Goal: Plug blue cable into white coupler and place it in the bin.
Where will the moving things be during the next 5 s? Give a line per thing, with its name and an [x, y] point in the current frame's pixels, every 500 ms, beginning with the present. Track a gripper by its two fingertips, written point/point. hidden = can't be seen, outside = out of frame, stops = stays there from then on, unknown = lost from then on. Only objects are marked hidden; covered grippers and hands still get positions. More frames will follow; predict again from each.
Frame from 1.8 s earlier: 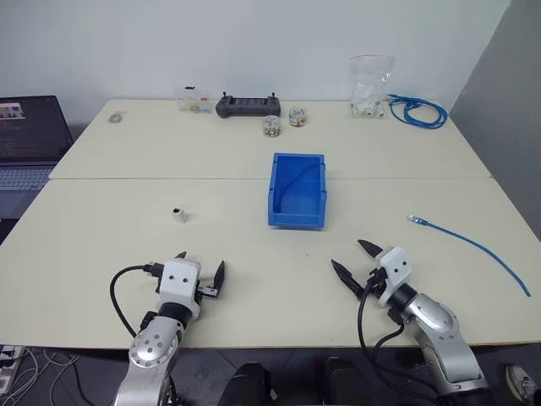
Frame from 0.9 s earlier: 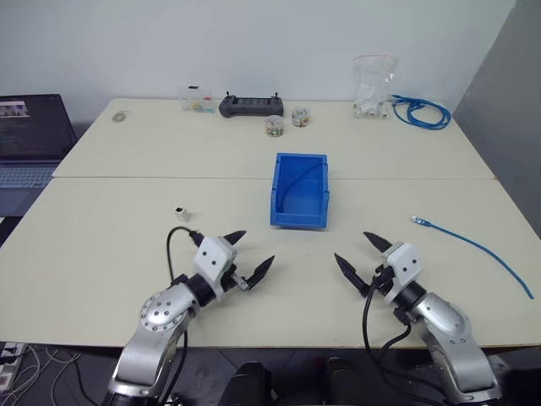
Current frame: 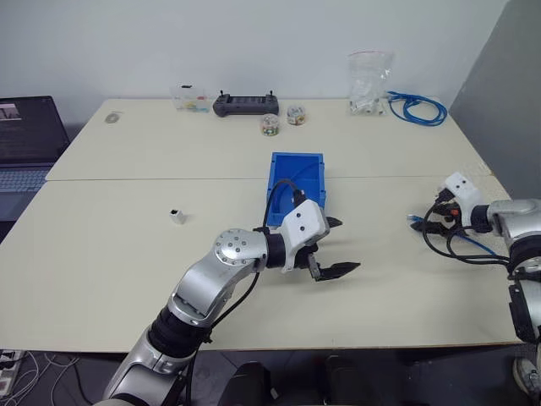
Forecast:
short blue network cable: [473, 242] [472, 244] [445, 258] [380, 265] [314, 272] [314, 272] [314, 272] [313, 273] [348, 229] [372, 187] [374, 176]
left gripper: [343, 222]/[361, 264] [341, 226]/[358, 266] [277, 253]/[290, 292] [244, 258]/[256, 296] [211, 263]/[222, 300] [237, 264]/[249, 302] [253, 271]/[259, 296] [256, 276]/[258, 288] [280, 258]/[282, 264] [298, 238]/[300, 242] [301, 233]/[302, 236]
right gripper: [410, 225]/[430, 209] [418, 225]/[424, 220] [389, 247]/[391, 242] [324, 266]/[325, 254] [259, 286]/[259, 266] [293, 298]/[293, 263] [304, 301]/[309, 263] [310, 304]/[314, 263] [316, 312]/[319, 269] [311, 271]/[318, 243] [302, 236]/[310, 222]

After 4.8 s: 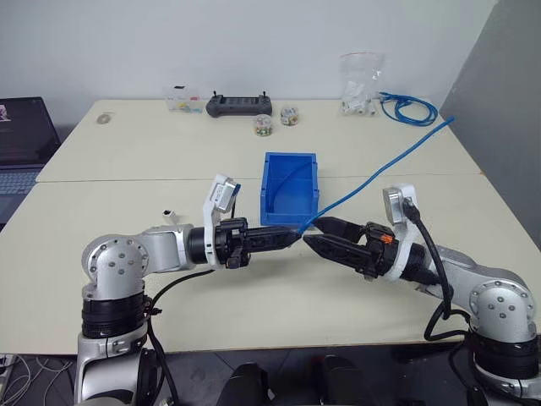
short blue network cable: [373, 178] [377, 174] [380, 170] [380, 167] [376, 167] [374, 167] [377, 170] [376, 173] stops
white coupler: [170, 217] [170, 217] [170, 217] [170, 217] [170, 217] [170, 217] [170, 217] [171, 217] [175, 215] [177, 214] [183, 219]
left gripper: [300, 233]/[302, 237] [301, 231]/[303, 235] [303, 229]/[303, 233] [300, 233]/[303, 240] [298, 238]/[300, 243] [296, 239]/[299, 245] [269, 246]/[280, 259] [215, 253]/[242, 271] [146, 233]/[189, 236] [158, 215]/[193, 219] [179, 217]/[199, 221]
right gripper: [303, 237]/[311, 222] [302, 235]/[308, 223] [301, 233]/[304, 224] [295, 231]/[299, 226] [292, 233]/[295, 229] [290, 235]/[293, 230] [293, 234]/[296, 229] stops

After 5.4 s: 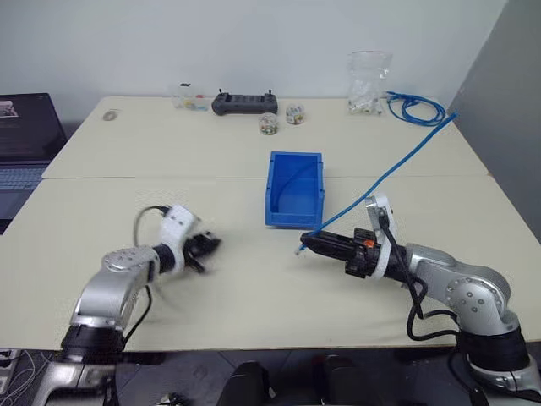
short blue network cable: [378, 182] [373, 191] [316, 224] [296, 235] [294, 238] [284, 237] [278, 238] [285, 241] [300, 212] [314, 182] [329, 152]
white coupler: [210, 237] [270, 277] [275, 275] [276, 275] [276, 276] [276, 278] [274, 282] [273, 286] [276, 260] [278, 227] [281, 194]
left gripper: [207, 234]/[221, 241] [272, 270]/[281, 288] [276, 268]/[285, 287] [276, 268]/[286, 287] [276, 269]/[285, 287] [276, 271]/[284, 288] [274, 274]/[282, 291] [272, 277]/[279, 298] [260, 251]/[271, 275] [244, 217]/[262, 242] [227, 184]/[253, 208]
right gripper: [300, 239]/[303, 234] [302, 253]/[304, 247] [280, 264]/[282, 257] [273, 268]/[275, 260] [272, 272]/[275, 265] [270, 273]/[272, 266] [268, 277]/[270, 270] [269, 280]/[270, 272] [288, 257]/[292, 244] [310, 230]/[318, 210] [332, 203]/[344, 177]

